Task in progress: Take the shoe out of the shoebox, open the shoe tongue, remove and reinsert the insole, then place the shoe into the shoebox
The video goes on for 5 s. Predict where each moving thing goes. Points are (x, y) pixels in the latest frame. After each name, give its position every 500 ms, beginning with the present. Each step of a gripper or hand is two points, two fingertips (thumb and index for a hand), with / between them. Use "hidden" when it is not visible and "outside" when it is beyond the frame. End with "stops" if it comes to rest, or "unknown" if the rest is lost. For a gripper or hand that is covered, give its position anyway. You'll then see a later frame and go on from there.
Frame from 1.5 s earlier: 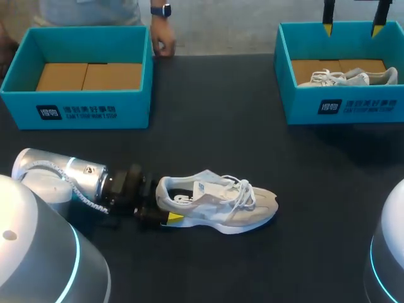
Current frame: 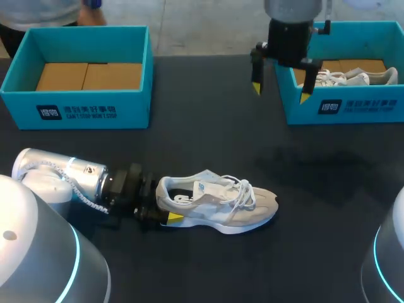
hand on the right: (82, 33)/(92, 39) (50, 37)/(59, 43) (19, 42)/(27, 47) (83, 32)/(90, 35) (136, 24)/(142, 26) outside outside (156, 57)/(164, 67) stops
robot's right gripper: (262, 93)/(299, 102) (267, 98)/(304, 108) (226, 125)/(263, 132) (200, 150)/(237, 156) (195, 157)/(232, 160) (182, 172)/(218, 170) (183, 182)/(218, 177) (185, 190)/(219, 183) (190, 193)/(223, 185) (202, 191)/(228, 185) (210, 188)/(225, 185)

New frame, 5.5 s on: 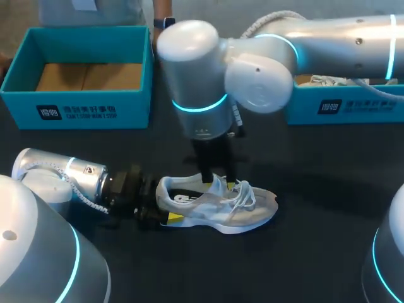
robot's right gripper: (215, 188)/(228, 188) (222, 187)/(223, 187) (234, 185)/(235, 186) (260, 188)/(261, 188) (263, 191)/(269, 194) (246, 178)/(277, 194) (228, 163)/(260, 174) (210, 168)/(213, 167) (201, 171)/(201, 171) stops

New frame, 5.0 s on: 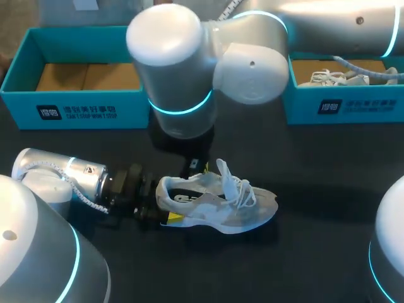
robot's right gripper: (203, 173)/(203, 173) (204, 173)/(204, 173) (200, 186)/(200, 186) (203, 191)/(203, 191) (210, 197)/(210, 197) (217, 197)/(217, 197) (215, 202)/(216, 194) (214, 205)/(216, 197) (212, 209)/(214, 201) (209, 214)/(210, 209) (208, 213)/(208, 212)

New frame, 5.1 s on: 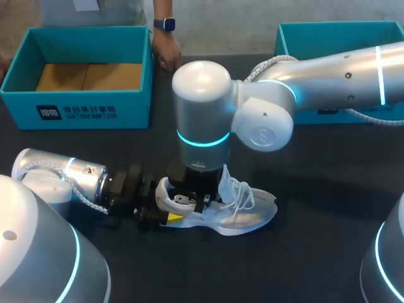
robot's right gripper: (208, 214)/(208, 212) (208, 214)/(208, 213) (209, 213)/(209, 211) (212, 212)/(212, 211) (213, 210)/(213, 208) (211, 206)/(212, 202) (208, 205)/(209, 195) (208, 204)/(210, 194) (205, 198)/(207, 186) (199, 190)/(201, 179) (191, 187)/(192, 177)

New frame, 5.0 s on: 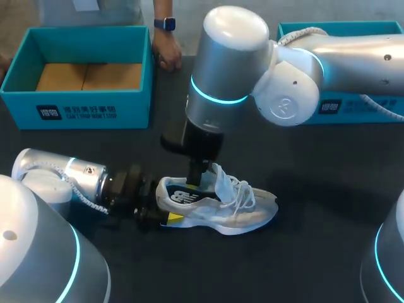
robot's right gripper: (191, 187)/(192, 177) (188, 190)/(189, 183) (188, 187)/(188, 187) (190, 178)/(190, 178) (196, 161)/(196, 161) (200, 150)/(200, 150) (195, 156)/(197, 144) (186, 169)/(188, 158) (182, 179)/(185, 167) stops

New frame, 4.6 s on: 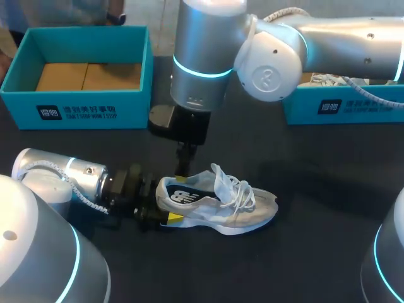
hand on the right: outside outside (70, 25)/(81, 32) (70, 25)/(82, 31) (70, 25)/(82, 30) (71, 24)/(84, 29) (76, 23)/(89, 27) (85, 22)/(98, 26) (100, 18)/(111, 24) (153, 11)/(160, 16) (188, 15)/(196, 20)
robot's right gripper: (181, 181)/(184, 167) (182, 182)/(185, 171) (182, 187)/(185, 177) (184, 192)/(187, 183) (187, 193)/(189, 186) (187, 196)/(189, 192) (188, 195)/(189, 194) (190, 194)/(190, 194) (192, 191)/(192, 191) (191, 187)/(191, 186) (186, 183)/(186, 182)

